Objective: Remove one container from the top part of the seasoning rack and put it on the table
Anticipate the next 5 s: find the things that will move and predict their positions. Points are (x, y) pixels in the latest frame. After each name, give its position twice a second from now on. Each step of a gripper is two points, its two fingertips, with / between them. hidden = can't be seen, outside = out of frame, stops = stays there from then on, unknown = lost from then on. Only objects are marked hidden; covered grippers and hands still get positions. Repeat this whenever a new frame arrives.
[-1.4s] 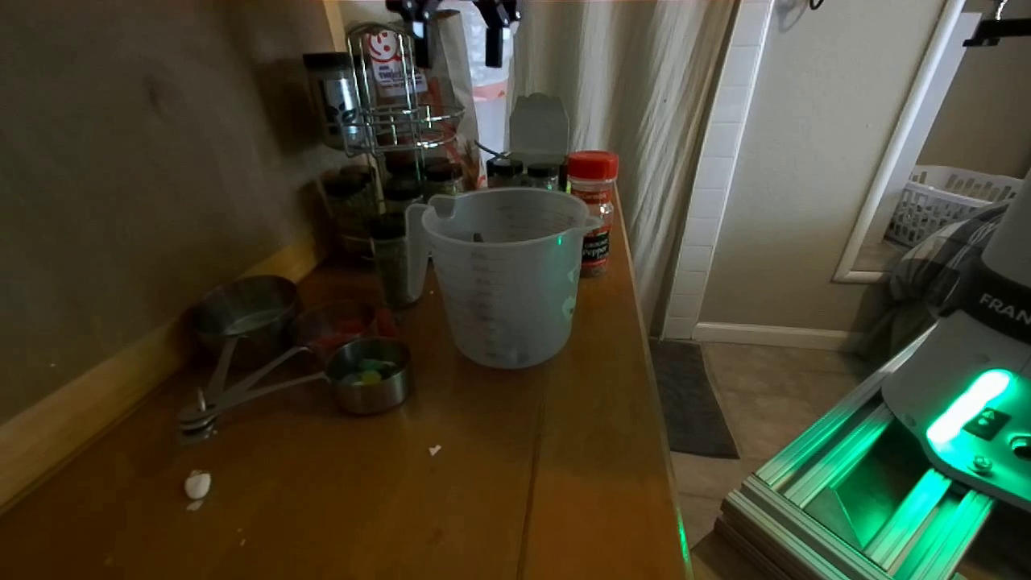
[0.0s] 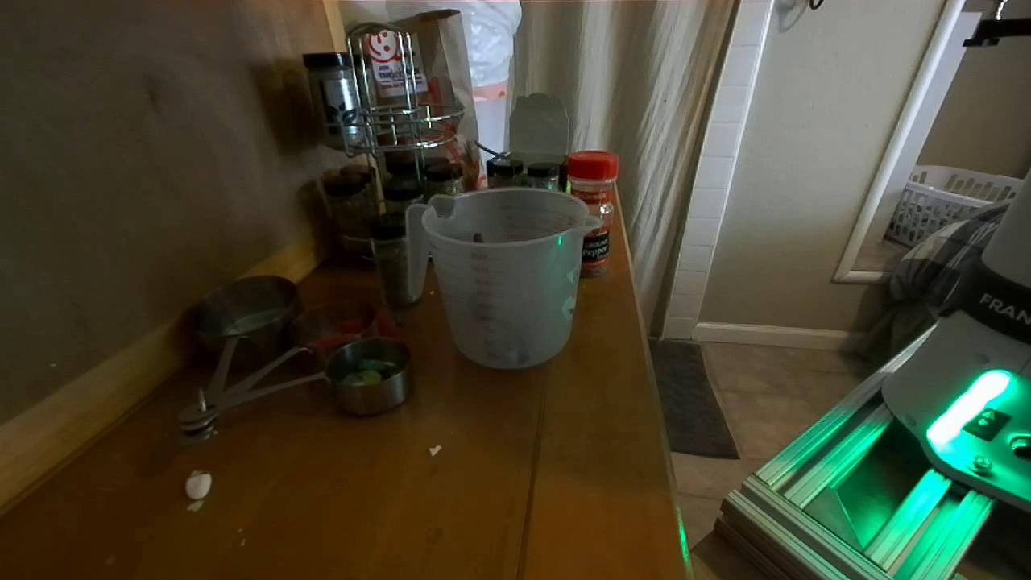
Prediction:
glass spice jar with black lid: (335, 100) (335, 100) (335, 100) (335, 100) (335, 100) (335, 100) (335, 100) (335, 100) (334, 95) (328, 65) (346, 4)
gripper: outside outside (396, 17)/(320, 14) (357, 33)/(271, 26) (363, 26)/(280, 32) (369, 49)/(294, 58) (367, 59)/(299, 68) (363, 68)/(298, 77) (348, 74)/(306, 79) (341, 37)/(297, 41) outside

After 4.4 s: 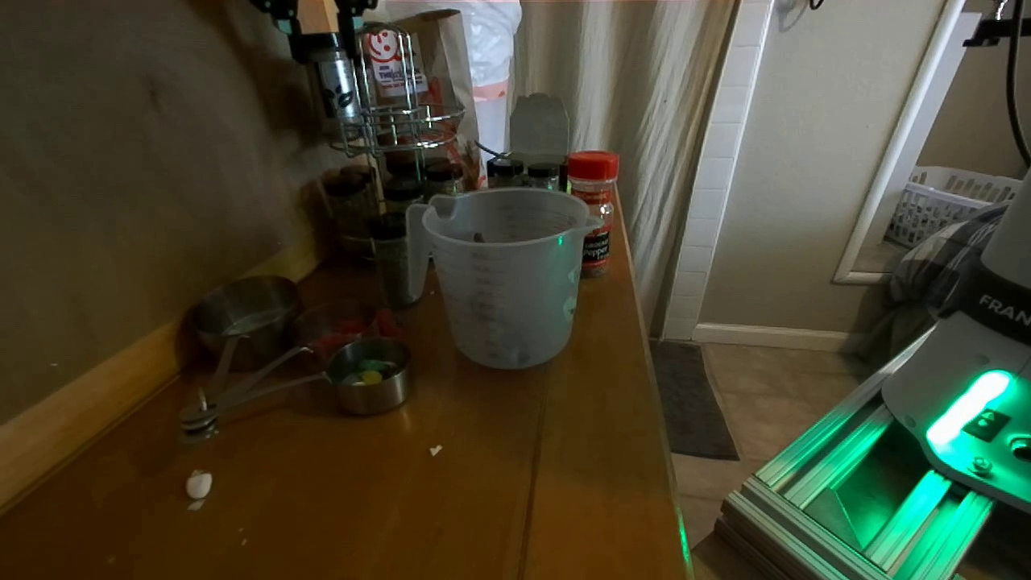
glass spice jar with black lid: (332, 82) (323, 1) (437, 16) (468, 52) (499, 89) (523, 104) (527, 122) (520, 153) (509, 168) (504, 185) (505, 194)
gripper: (345, 56)/(302, 60) outside outside (512, 68)/(474, 66) (517, 71)/(481, 69) (538, 92)/(510, 92) (535, 100)/(508, 100) (532, 131)/(508, 136) (520, 137)/(497, 142) (511, 164)/(489, 170) (515, 166)/(494, 173)

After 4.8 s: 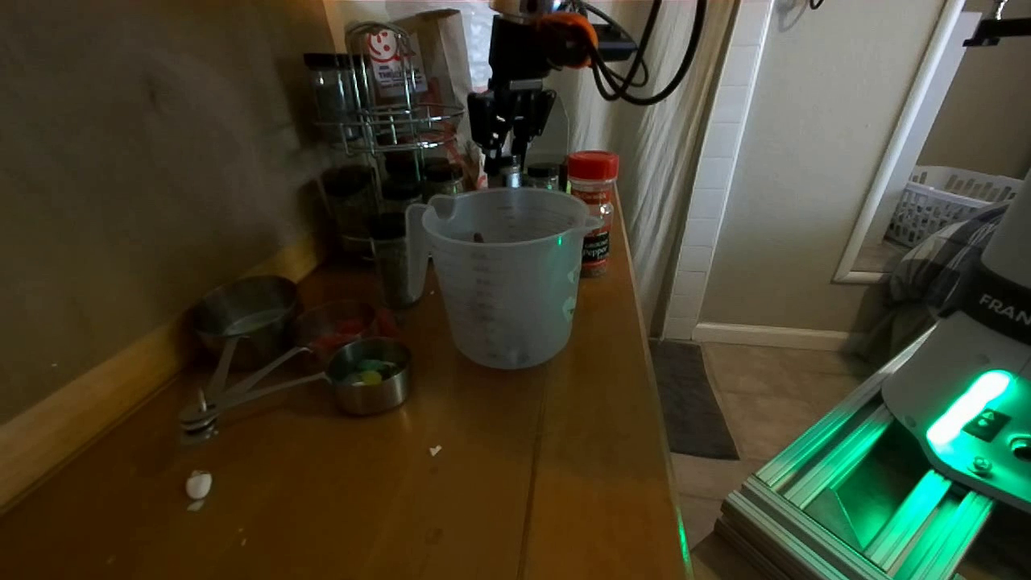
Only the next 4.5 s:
gripper: (513, 167)/(491, 174) (515, 167)/(494, 175) (515, 168)/(494, 175) (507, 170)/(488, 178) (510, 184)/(493, 193) (511, 177)/(493, 186) (519, 180)/(497, 191) (524, 171)/(490, 187) (512, 163)/(476, 176) (510, 124)/(472, 135)

